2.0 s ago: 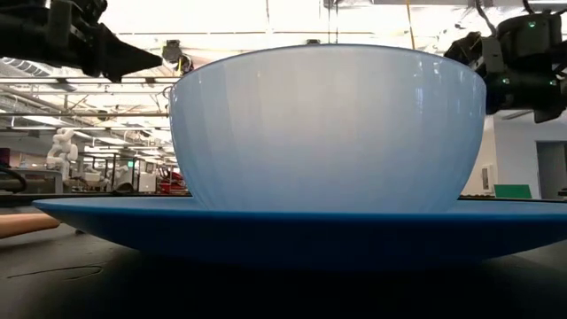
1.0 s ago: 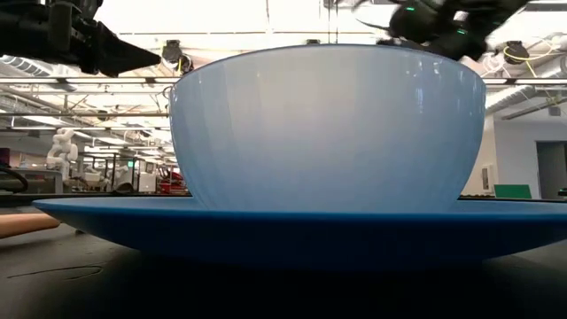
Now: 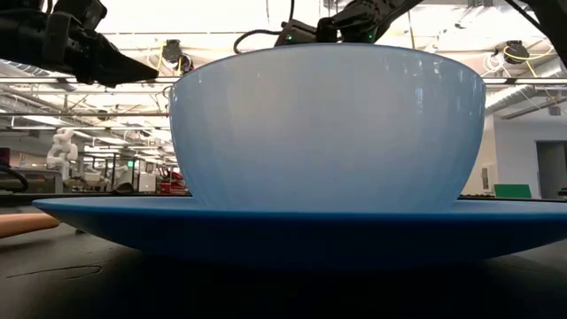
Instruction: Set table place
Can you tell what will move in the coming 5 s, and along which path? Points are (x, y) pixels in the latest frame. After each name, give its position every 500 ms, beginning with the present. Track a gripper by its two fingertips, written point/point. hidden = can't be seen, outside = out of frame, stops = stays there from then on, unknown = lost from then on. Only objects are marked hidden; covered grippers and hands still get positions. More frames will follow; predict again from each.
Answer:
right gripper: (285, 142)/(299, 145) (283, 149)/(299, 152) (280, 156)/(299, 158) (279, 157)/(299, 159) (283, 167)/(302, 168) (292, 191)/(309, 190) (300, 208)/(309, 206) (306, 195)/(309, 194) (326, 141)/(330, 141) (352, 110)/(355, 110) (364, 94)/(367, 94)

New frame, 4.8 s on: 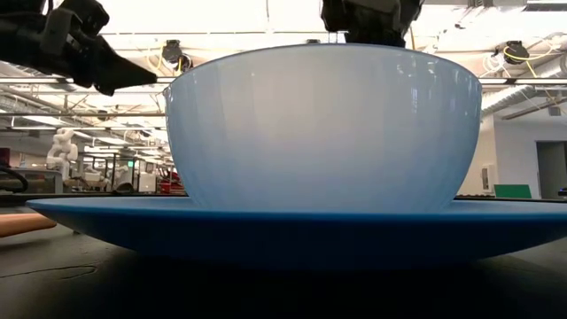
light blue bowl: (323, 136) (323, 136) (323, 136) (323, 136) (323, 136) (323, 136) (323, 136) (323, 136) (323, 136) (335, 136) (350, 137)
left gripper: (157, 77)/(155, 82) (156, 80)/(154, 85) (155, 82)/(153, 87) (156, 81)/(154, 85) (155, 85)/(153, 89) (154, 87)/(152, 91) (153, 88)/(152, 92) stops
right gripper: (363, 96)/(367, 96) (364, 92)/(368, 92) (367, 82)/(371, 82) (362, 56)/(366, 56) (354, 61)/(359, 61) (349, 88)/(355, 88) (345, 118)/(351, 118) (340, 157)/(346, 157) (336, 179)/(342, 179) (334, 189)/(341, 189) (334, 200)/(343, 200)

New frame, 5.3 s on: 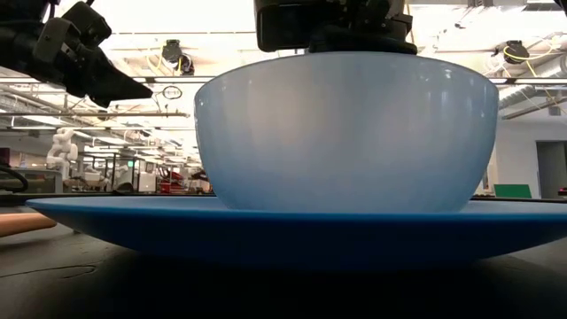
left gripper: (152, 91)/(151, 96) (152, 92)/(151, 97) (152, 92)/(151, 97) (148, 84)/(146, 89) (136, 60)/(134, 66) (127, 43)/(125, 49) (127, 47)/(126, 53) (128, 53)/(126, 58) (127, 51)/(125, 56) (133, 58)/(132, 63) (144, 76)/(143, 81)
right gripper: (333, 204)/(344, 204) (328, 204)/(349, 204) (309, 137)/(330, 140) (290, 51)/(306, 53) (310, 8)/(321, 8) (360, 11)/(368, 12) (405, 34)/(409, 37) (427, 47)/(429, 51) (434, 55)/(436, 59) (432, 61)/(434, 65) (432, 63)/(434, 67)

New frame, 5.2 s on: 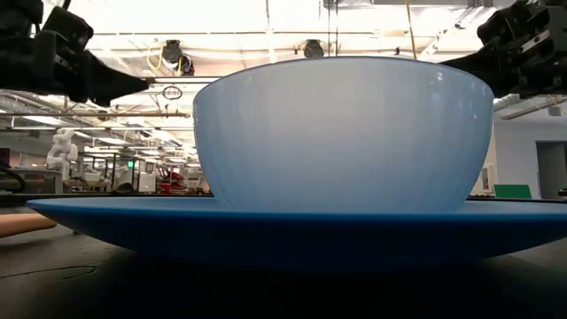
left gripper: (149, 83)/(147, 88) (147, 88)/(145, 93) (145, 94)/(143, 99) (144, 98)/(143, 103) stops

